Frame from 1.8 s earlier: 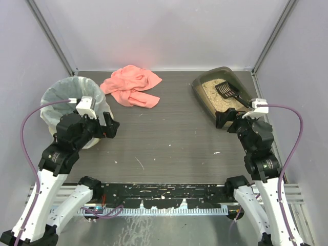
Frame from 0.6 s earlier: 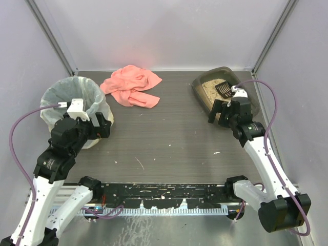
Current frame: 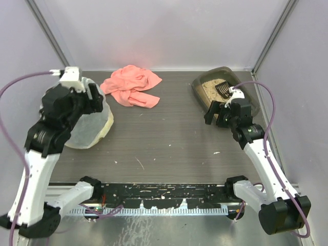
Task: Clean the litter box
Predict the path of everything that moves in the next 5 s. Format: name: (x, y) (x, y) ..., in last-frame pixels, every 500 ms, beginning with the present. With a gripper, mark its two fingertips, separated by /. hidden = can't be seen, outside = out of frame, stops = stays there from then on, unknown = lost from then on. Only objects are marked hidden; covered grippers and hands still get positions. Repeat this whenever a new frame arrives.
trash bin with plastic liner: (76, 113) (76, 113) (76, 113) (80, 113) (98, 107) (113, 101) (117, 99) stops
dark litter box with sand: (225, 97) (225, 97) (225, 97) (225, 97) (225, 97) (225, 97) (225, 97) (225, 97) (225, 97) (221, 99) (211, 102)
black slotted scoop: (231, 93) (231, 93) (231, 93) (231, 93) (231, 93) (231, 93) (231, 93) (231, 93) (231, 94) (227, 95) (217, 99)
robot's left gripper: (85, 96)/(102, 96) (92, 101)/(104, 102) (93, 101)/(101, 101) (99, 104)/(99, 104) (122, 98)/(123, 98) (139, 95)/(145, 96) (127, 92)/(144, 95) (101, 107)/(121, 111) (98, 114)/(118, 118) stops
robot's right gripper: (205, 117)/(223, 119) (204, 119)/(222, 120) (203, 121)/(220, 121) (203, 121)/(220, 121) (203, 121)/(220, 122) (203, 122)/(220, 123) (205, 120)/(223, 122) (206, 110)/(223, 113) (201, 109)/(216, 109) (197, 110)/(207, 109) (190, 114)/(195, 113)

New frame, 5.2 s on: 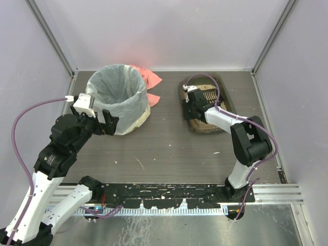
dark litter box with sand: (207, 103) (194, 111) (186, 123) (181, 130) stops
black slotted scoop: (213, 100) (201, 108) (193, 118) (189, 124) (189, 125) (189, 125) (188, 125) (188, 126) stops
robot's left gripper: (98, 113)/(118, 117) (99, 113)/(118, 117) (99, 114)/(118, 117) (99, 114)/(119, 117) (99, 114)/(119, 118) (101, 114)/(121, 118) (105, 115)/(124, 120) (110, 116)/(128, 121) (129, 117)/(143, 124) (161, 121)/(168, 128) (176, 126)/(180, 131)
robot's right gripper: (184, 116)/(189, 115) (171, 125)/(175, 124) (161, 137)/(166, 136) (154, 147)/(163, 144) (158, 136)/(171, 132) (189, 131)/(203, 130) (192, 136)/(202, 134) (192, 139)/(196, 138) (190, 141)/(194, 139) (190, 143)/(195, 141) (191, 143)/(195, 142)

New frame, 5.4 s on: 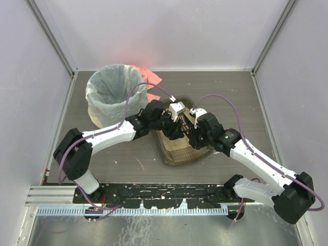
black slotted scoop: (187, 127) (187, 127) (187, 127) (187, 127) (188, 132) (189, 123) (190, 124) (191, 124) (194, 122) (196, 120) (196, 118)
robot's left gripper: (179, 129)/(184, 135) (181, 131)/(184, 135) (182, 131)/(182, 132) (183, 129)/(183, 129) (184, 134)/(184, 134) (184, 126)/(184, 127) (186, 128)/(186, 128) (185, 127)/(186, 127) (171, 124)/(182, 127) (142, 122)/(161, 129) (113, 124)/(134, 131)
robot's right gripper: (190, 142)/(195, 141) (190, 142)/(195, 140) (190, 139)/(199, 136) (193, 130)/(207, 131) (197, 126)/(206, 132) (202, 124)/(210, 131) (193, 124)/(199, 128) (194, 124)/(196, 125) (198, 123)/(201, 124) (196, 117)/(200, 117) (195, 114)/(198, 113)

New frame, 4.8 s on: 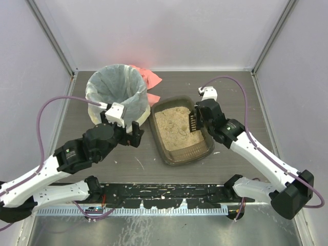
black slotted scoop: (198, 119) (193, 119) (189, 122) (188, 125) (188, 124) (187, 123) (190, 122) (191, 122) (190, 125) stops
robot's left gripper: (123, 122)/(143, 129) (99, 123)/(120, 130) (97, 126)/(118, 132) (98, 126)/(119, 132) (98, 126)/(120, 132) (99, 126)/(120, 132) (100, 126)/(122, 132) (99, 127)/(120, 132) (98, 127)/(119, 132) (97, 126)/(118, 132) (100, 126)/(122, 132)
robot's right gripper: (197, 116)/(200, 115) (190, 114)/(193, 113) (191, 116)/(194, 114) (190, 120)/(193, 118) (188, 119)/(191, 118) (182, 116)/(185, 115) (188, 115)/(191, 115) (194, 119)/(196, 120) (190, 122)/(192, 124) (194, 125)/(196, 127) (198, 122)/(199, 124)

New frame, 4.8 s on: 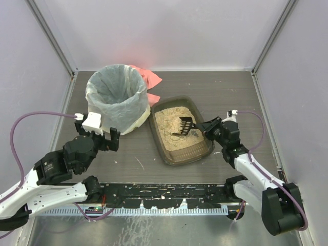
black slotted scoop: (192, 127) (192, 125) (195, 124) (195, 123) (192, 123) (191, 123) (190, 123) (190, 122) (190, 122) (190, 122) (186, 119)
beige litter clumps: (176, 126) (177, 124) (181, 122) (182, 121) (181, 122) (181, 122) (181, 123) (181, 122) (181, 122) (180, 122) (174, 120)
robot's left gripper: (98, 126)/(120, 132) (104, 124)/(125, 130) (101, 119)/(123, 124) (99, 118)/(121, 121) (97, 118)/(119, 121) (93, 119)/(115, 121) stops
robot's right gripper: (197, 124)/(198, 126) (200, 123)/(201, 124) (204, 125)/(205, 126) (206, 123)/(207, 125) (203, 123)/(203, 124) (202, 123)/(202, 124) (201, 123)/(201, 124) (200, 122)/(200, 124) (202, 121)/(202, 123) (202, 121)/(202, 123) (198, 121)/(198, 123)

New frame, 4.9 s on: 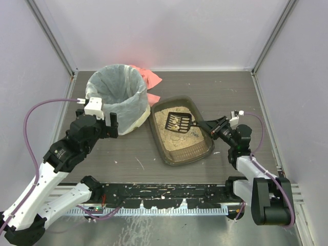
black slotted scoop: (187, 124) (184, 106) (175, 86) (149, 73) (131, 69) (123, 71) (124, 76) (158, 73) (186, 108) (191, 124) (193, 127)
beige litter clumps: (175, 124) (173, 107) (164, 88) (138, 76) (121, 78) (117, 89) hidden hidden hidden hidden hidden
robot's left gripper: (95, 120)/(116, 123) (89, 121)/(111, 121) (86, 120)/(109, 120) (85, 121)/(107, 120) (84, 121)/(106, 120) (84, 121)/(106, 119) (84, 121)/(106, 119) (85, 121)/(107, 120) (87, 121)/(109, 120) stops
robot's right gripper: (199, 122)/(199, 123) (200, 111)/(200, 113) (191, 87)/(192, 88) (160, 68)/(162, 69) (139, 66)/(142, 65) (127, 70)/(129, 68) (128, 76)/(130, 73) (162, 70)/(166, 68) (193, 106)/(196, 106) (193, 123)/(197, 123) (193, 123)/(196, 122)

